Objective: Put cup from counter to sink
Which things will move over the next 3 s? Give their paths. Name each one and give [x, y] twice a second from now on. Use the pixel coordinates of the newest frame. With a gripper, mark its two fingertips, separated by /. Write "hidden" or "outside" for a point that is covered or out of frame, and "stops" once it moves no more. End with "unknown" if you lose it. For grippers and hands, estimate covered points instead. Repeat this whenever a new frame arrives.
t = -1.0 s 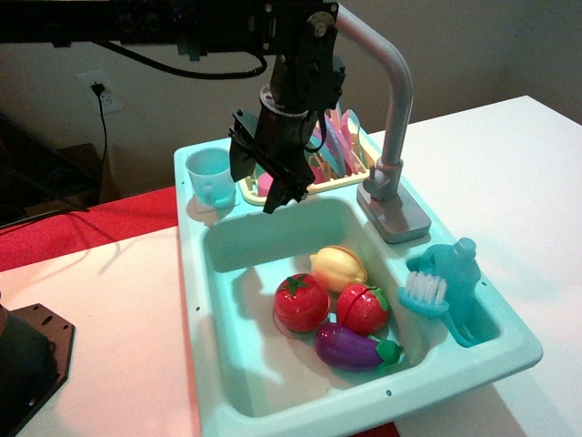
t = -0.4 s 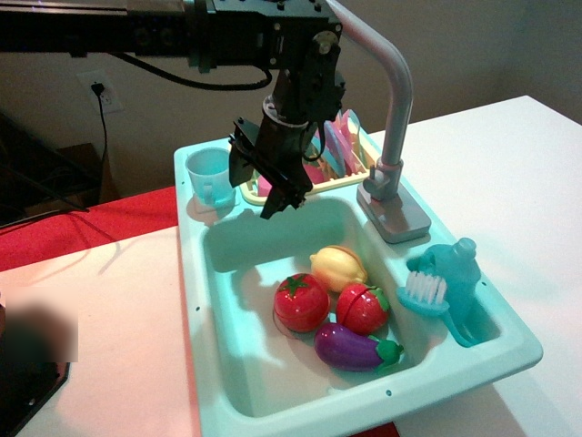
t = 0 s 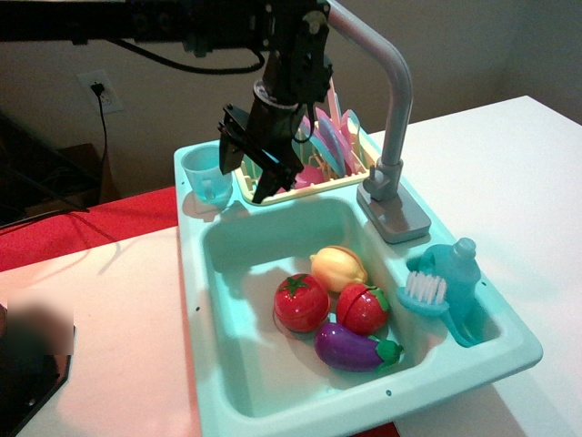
translucent blue cup: [208, 174] [210, 173] [207, 177] [201, 182] [207, 189] [251, 220] [261, 258]
black robot gripper: [225, 173]/[256, 202] [209, 147]/[243, 174] [194, 173]/[224, 204] [191, 183]/[215, 213] [205, 195]/[216, 218] [254, 235]/[260, 248] [264, 271]/[269, 282]

